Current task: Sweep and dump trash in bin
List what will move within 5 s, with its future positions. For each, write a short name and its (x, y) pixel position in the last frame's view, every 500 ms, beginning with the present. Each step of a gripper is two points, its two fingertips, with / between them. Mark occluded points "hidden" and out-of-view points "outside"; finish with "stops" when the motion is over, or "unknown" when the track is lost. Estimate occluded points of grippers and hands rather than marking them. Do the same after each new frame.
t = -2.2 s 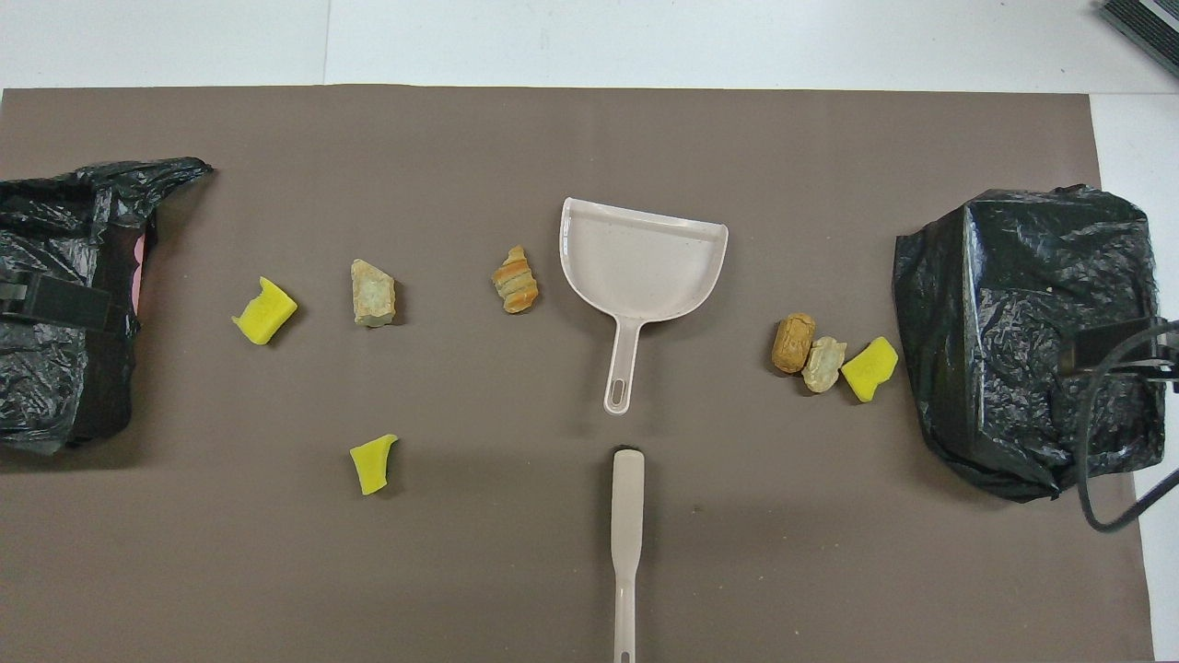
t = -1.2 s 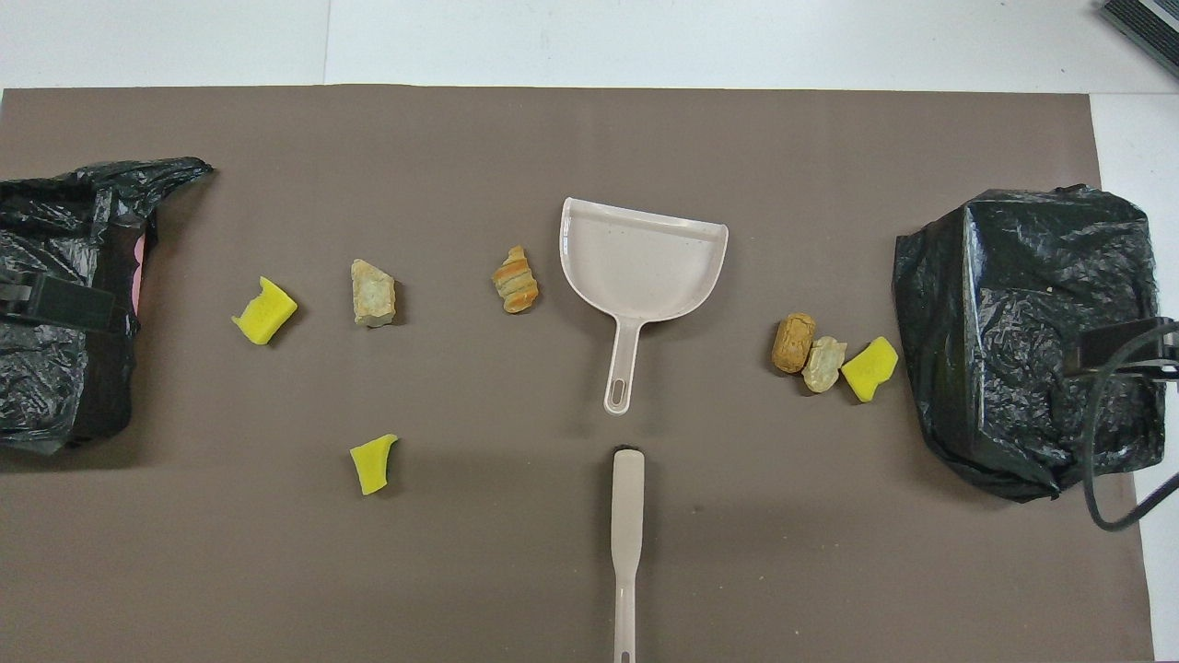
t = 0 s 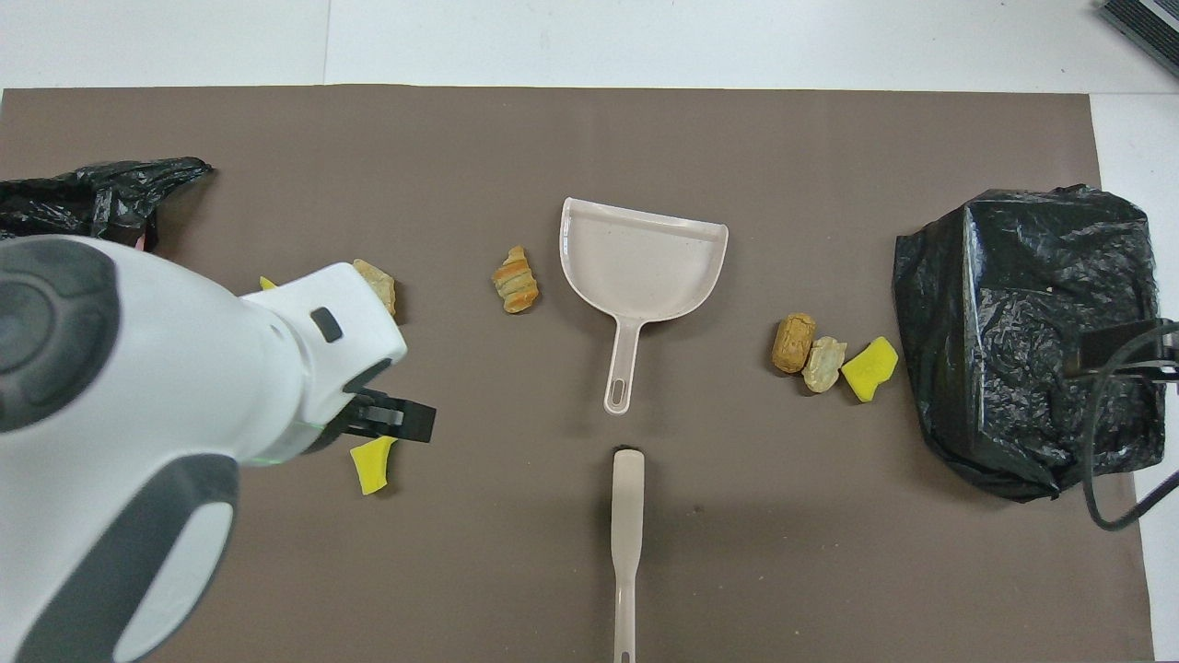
beige dustpan: (641, 282) (641, 282) (641, 282) (641, 282) (641, 282) (641, 282) (642, 284) (645, 289) (632, 282) (636, 295) (632, 319)
beige hand brush: (626, 556) (626, 556) (626, 556) (626, 556) (626, 556) (626, 556) (608, 554) (539, 544) (388, 453) (268, 379) (267, 351)
yellow sponge piece: (265, 311) (265, 311) (265, 311) (265, 311) (265, 311) (265, 311) (265, 311) (265, 311) (265, 311) (267, 310) (298, 304)
robot's left gripper: (403, 417)/(305, 399) (538, 510)/(449, 494) (619, 583)/(539, 567) (652, 615)/(579, 600) (653, 620)/(582, 605) (642, 621)/(600, 614) (628, 620)/(608, 617) (550, 608)/(529, 606) (403, 502)/(381, 503) (287, 413)/(265, 418) (265, 397)/(245, 403)
robot's right gripper: outside/(1072, 365) (1133, 364)/(1031, 352) (957, 319)/(870, 309) (783, 326)/(709, 309) (703, 357)/(635, 337) (676, 379)/(610, 364) (667, 386)/(603, 372) (639, 386)/(616, 381) (650, 379)/(626, 380) (728, 373)/(710, 389) (759, 369)/(748, 391)

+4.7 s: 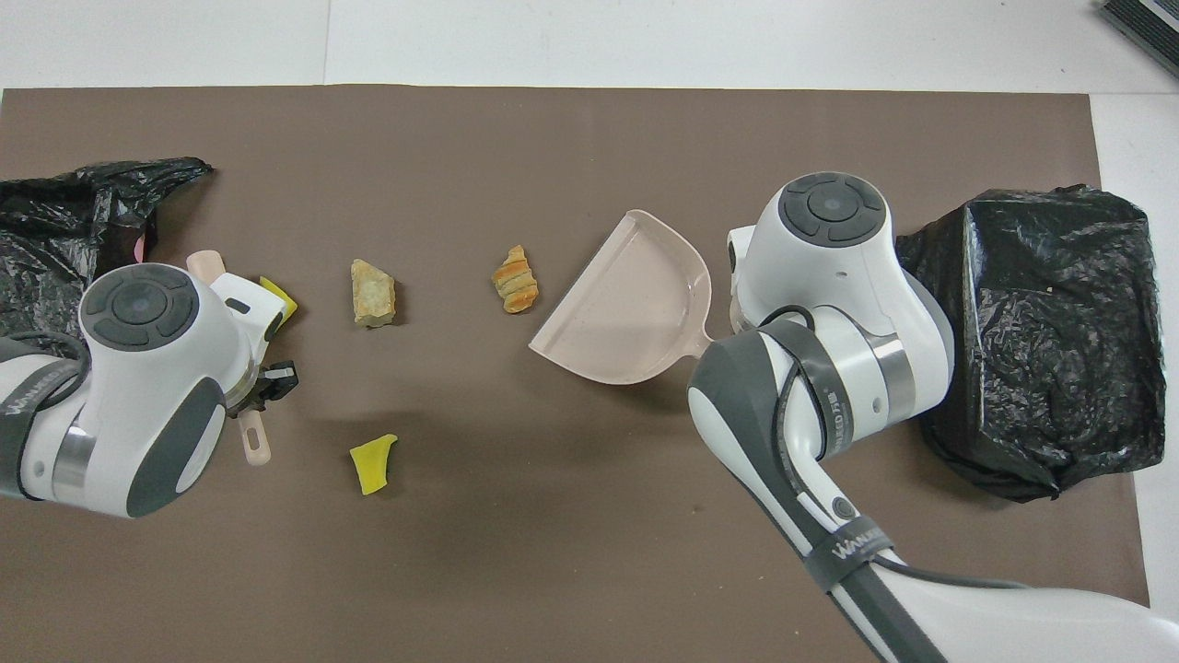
beige dustpan: (639, 308) (627, 327) (621, 337) (621, 337) (621, 337) (621, 337) (603, 355) (596, 373) (591, 385) (597, 392) (603, 397)
beige hand brush: (232, 357) (291, 347) (373, 355) (485, 388) (534, 413) (496, 434) (419, 495) (400, 516) (399, 514) (439, 475) (506, 481)
yellow sponge piece: (269, 309) (317, 300) (398, 306) (520, 332) (581, 351) (570, 357) (551, 375) (550, 394) (549, 407) (555, 416) (567, 424)
pale bread wedge: (372, 293) (373, 293) (433, 305) (560, 330) (627, 345) (623, 348) (606, 361) (603, 373) (601, 381) (608, 388) (616, 395)
striped croissant piece: (516, 280) (516, 280) (536, 284) (582, 293) (606, 299) (606, 300) (586, 315) (577, 330) (571, 341) (578, 348) (585, 353)
yellow sponge piece: (372, 462) (372, 462) (372, 462) hidden hidden hidden (372, 462) (375, 455) (393, 434) (450, 396) (530, 396)
robot's left gripper: (258, 401)/(236, 408) (282, 386)/(261, 391) (384, 393)/(365, 393) (507, 425)/(488, 423) (550, 458)/(531, 455) (511, 479)/(490, 480) (448, 537)/(427, 546) (400, 588)/(381, 601) (436, 548)/(419, 559) (464, 512)/(445, 519) (524, 526)/(505, 528)
robot's right gripper: (753, 368)/(739, 388) (745, 363)/(737, 385) (736, 354)/(731, 376) (723, 356)/(717, 379) (722, 357)/(716, 379) (722, 357)/(716, 379) (706, 365)/(701, 388) (701, 367)/(701, 390) (702, 371)/(702, 395) (707, 377)/(707, 401) (713, 387)/(713, 411)

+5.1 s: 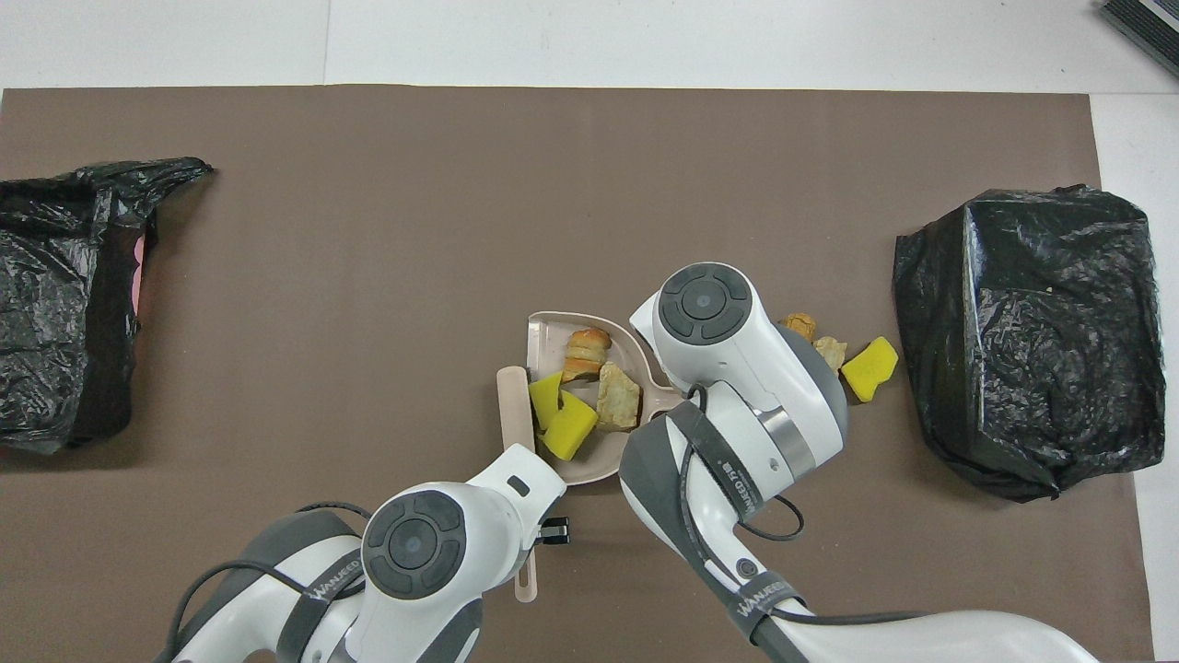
beige dustpan: (604, 398) (610, 388) (629, 364) (668, 320) (766, 276) (927, 239) (1074, 297) (1155, 299) (1155, 323) (1153, 331) (1167, 329)
beige hand brush: (519, 484) (519, 482) (507, 473) (498, 477) (523, 522) (550, 577) stops
yellow sponge piece: (569, 425) (575, 423) (595, 402) (634, 358) (728, 314) (884, 276) (1042, 338) (1123, 345) (1095, 385) (1060, 405) (1046, 409)
pale bread wedge: (617, 396) (623, 390) (646, 371) (691, 334) (788, 297) (946, 266) (1109, 318) (1173, 311) (1151, 341) (1110, 364) (1094, 379)
striped croissant piece: (586, 354) (592, 348) (616, 326) (664, 284) (764, 240) (922, 202) (1073, 258) (1143, 252) (1110, 291) (1068, 315) (1052, 320)
yellow sponge piece: (545, 398) (549, 394) (565, 372) (601, 325) (697, 277) (856, 234) (1008, 297) (1077, 308) (1046, 340) (1028, 358) (1024, 361)
robot's left gripper: (533, 528)/(514, 530) (560, 526)/(540, 527) (513, 516)/(493, 518) (507, 517)/(486, 520) (558, 594)/(537, 598) (575, 648)/(556, 651) (566, 648)/(546, 650) (578, 633)/(518, 636) (547, 497)/(469, 497) (413, 373)/(322, 368) (239, 330)/(133, 319)
robot's right gripper: (714, 387)/(713, 411) (714, 387)/(713, 411) (739, 371)/(735, 395) (771, 355)/(766, 379) (884, 303)/(873, 327) (1063, 300)/(1052, 324) outside outside outside outside outside

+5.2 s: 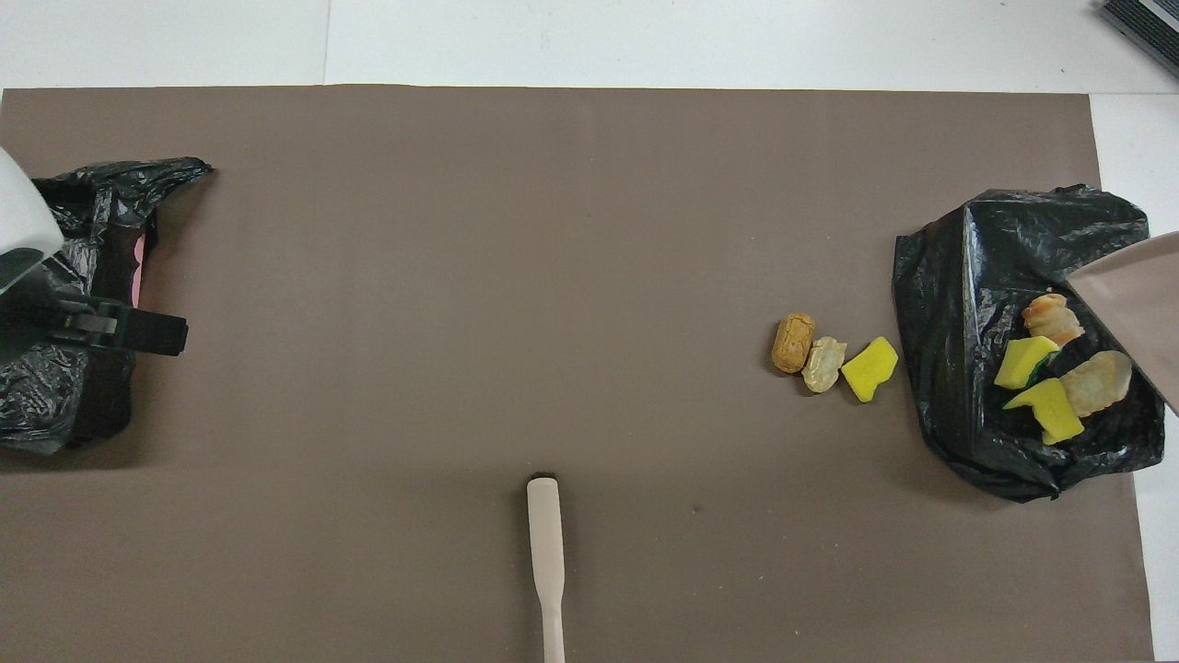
beige dustpan: (1175, 328) (1175, 357) (1040, 352) (801, 313) (625, 274) (554, 246) (541, 236) (551, 239) stops
robot's left gripper: (180, 335)/(68, 320) (150, 301)/(38, 289) (145, 308)/(32, 296) (147, 311)/(34, 298) (151, 313)/(38, 300) (145, 315)/(32, 303) (141, 315)/(27, 303) (138, 315)/(25, 303) (144, 299)/(31, 288) (289, 242)/(196, 227) (460, 241)/(380, 232)
robot's right gripper: outside outside outside (933, 361)/(920, 388) (713, 352)/(690, 366) (582, 330)/(557, 332) (560, 320)/(536, 319) (568, 320)/(527, 318) (595, 346)/(518, 347) (604, 487)/(520, 499) (602, 614)/(523, 625)

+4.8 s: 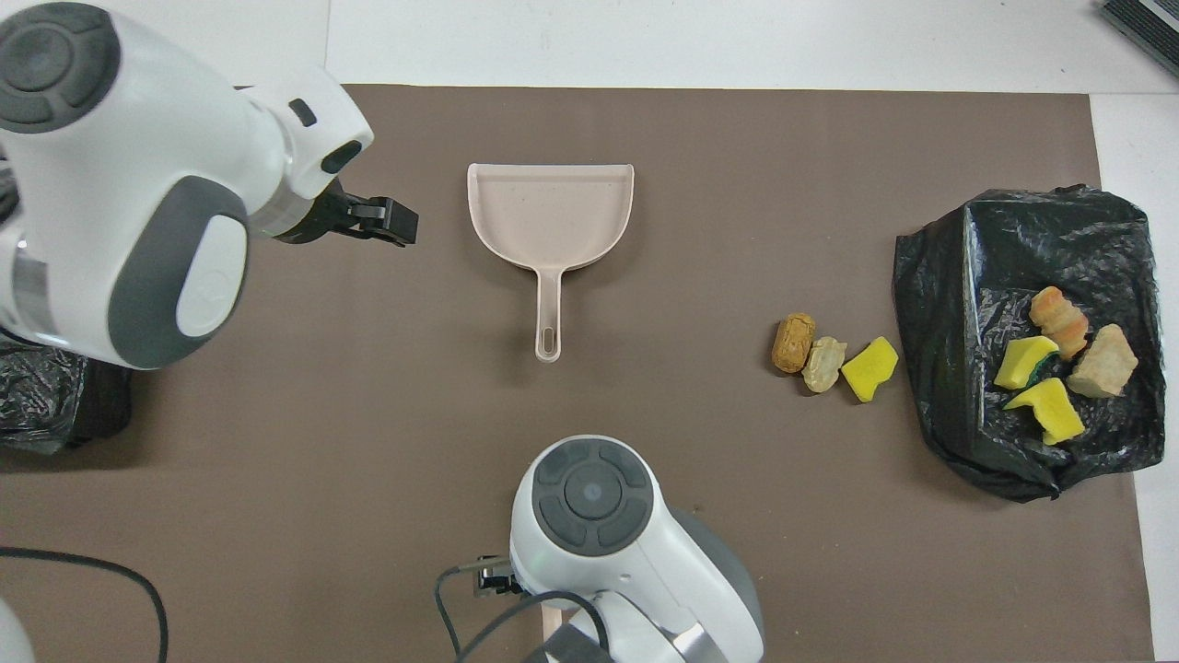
beige dustpan: (551, 239) (551, 239) (551, 239) (551, 239) (549, 239) (546, 237) (546, 249) (551, 286) (559, 322) (564, 346) (563, 351)
beige hand brush: (549, 580) (549, 580) (549, 580) (549, 580) (549, 580) (550, 579) (596, 566) (713, 522) (842, 449) (906, 408) (832, 416)
brown oval bread roll: (792, 343) (792, 343) (792, 343) (792, 343) (792, 343) (792, 343) (792, 343) (792, 343) (792, 343) (792, 343) (758, 336)
small pale bread piece: (823, 363) (823, 363) (823, 363) (823, 363) (823, 363) (823, 363) (823, 363) (823, 363) (823, 363) (822, 363) (778, 365)
yellow sponge piece: (870, 368) (870, 368) (870, 368) (870, 368) (870, 368) (870, 368) (870, 368) (870, 368) (870, 368) (866, 369) (818, 372)
robot's left gripper: (396, 233)/(312, 223) (530, 266)/(456, 258) (580, 296)/(512, 291) (572, 296)/(522, 292) (551, 296)/(528, 294) (507, 297)/(485, 287) (480, 304)/(466, 285) (468, 321)/(462, 299) (472, 357)/(469, 334) (481, 370)/(477, 347) (479, 374)/(476, 351)
robot's right gripper: (594, 567)/(512, 578) (615, 645)/(538, 657) (589, 650)/(516, 659) (583, 645)/(524, 651) (562, 646)/(543, 648) (561, 645)/(541, 647) (605, 631)/(584, 632) (764, 561)/(742, 560) (922, 478)/(900, 480) (941, 452)/(920, 456) (859, 466)/(840, 468)

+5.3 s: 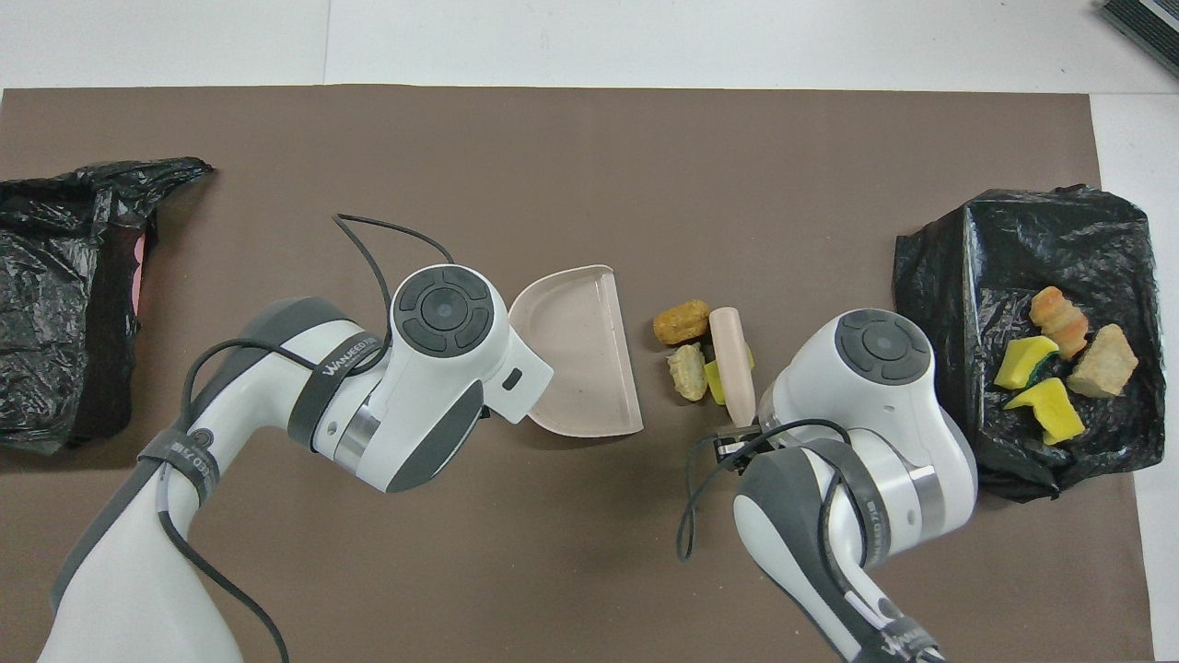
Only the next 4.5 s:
beige dustpan: (562, 354) (560, 355) (560, 355) (559, 355) (558, 355) (539, 351) (511, 337) (408, 296) (212, 275) (49, 273)
beige hand brush: (742, 414) (691, 394) (716, 360) (703, 362) (630, 388) (642, 392) (671, 413) (623, 513) (605, 559) (609, 563)
brown oval bread roll: (682, 322) (633, 308) (624, 300) (605, 301) (577, 310) (544, 309) (510, 298) (410, 256) (218, 234) (41, 230)
small pale bread piece: (687, 370) (621, 369) (600, 367) (581, 368) (553, 371) (547, 371) (530, 359) (429, 322) (239, 305) (51, 303)
yellow sponge piece: (724, 376) (660, 361) (648, 343) (627, 351) (588, 365) (584, 372) (566, 366) (468, 331) (276, 314) (84, 313)
robot's left gripper: (477, 377)/(475, 354) (476, 379)/(473, 357) (476, 380)/(473, 357) (476, 380)/(473, 357) (472, 380)/(469, 358) (457, 374)/(454, 352) (420, 355)/(417, 333) (316, 320)/(313, 296) (104, 306)/(100, 280) outside
robot's right gripper: (760, 462)/(742, 465) (665, 452)/(646, 453) (764, 399)/(744, 402) (723, 399)/(706, 404) (639, 441)/(621, 443) (649, 443)/(631, 446) (703, 480)/(680, 481) (627, 595)/(605, 596) (615, 623)/(595, 623) (621, 622)/(602, 622)

